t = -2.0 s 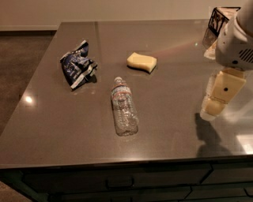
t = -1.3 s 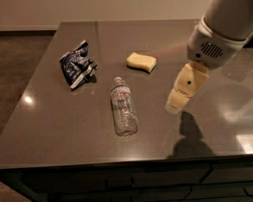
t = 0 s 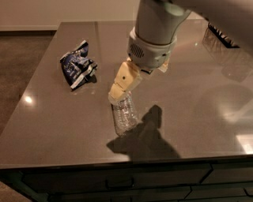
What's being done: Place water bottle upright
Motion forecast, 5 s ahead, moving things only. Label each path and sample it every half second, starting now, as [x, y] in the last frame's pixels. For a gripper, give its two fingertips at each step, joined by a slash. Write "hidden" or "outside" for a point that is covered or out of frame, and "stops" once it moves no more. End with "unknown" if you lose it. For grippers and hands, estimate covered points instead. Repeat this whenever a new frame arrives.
clear plastic water bottle: [123, 106] [123, 106] [123, 106] [123, 106] [123, 106] [123, 106] [123, 106] [125, 105] [128, 101] [130, 97] [132, 88]
robot gripper: [112, 101]/[164, 71] [102, 100]/[156, 73] [99, 99]/[155, 77] [100, 99]/[156, 81] [100, 99]/[157, 86] [99, 100]/[155, 87] [98, 98]/[153, 86] [108, 98]/[143, 89] [113, 96]/[137, 89] [114, 91]/[135, 83] [113, 81]/[131, 73]

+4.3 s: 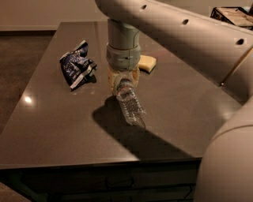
clear plastic water bottle: [129, 99] [132, 91] [130, 83] [127, 77] [123, 74] [119, 73] [116, 75] [117, 79] [116, 85] [114, 90] [113, 93]
robot gripper: [114, 94]/[135, 87] [114, 85]/[133, 76] [110, 76]/[126, 66] [106, 71]/[120, 59] [103, 69]/[114, 55] [100, 70]/[110, 52] [100, 75]/[108, 53] [103, 81]/[112, 56] [104, 87]/[113, 62] [103, 92]/[113, 68] [102, 94]/[112, 70]

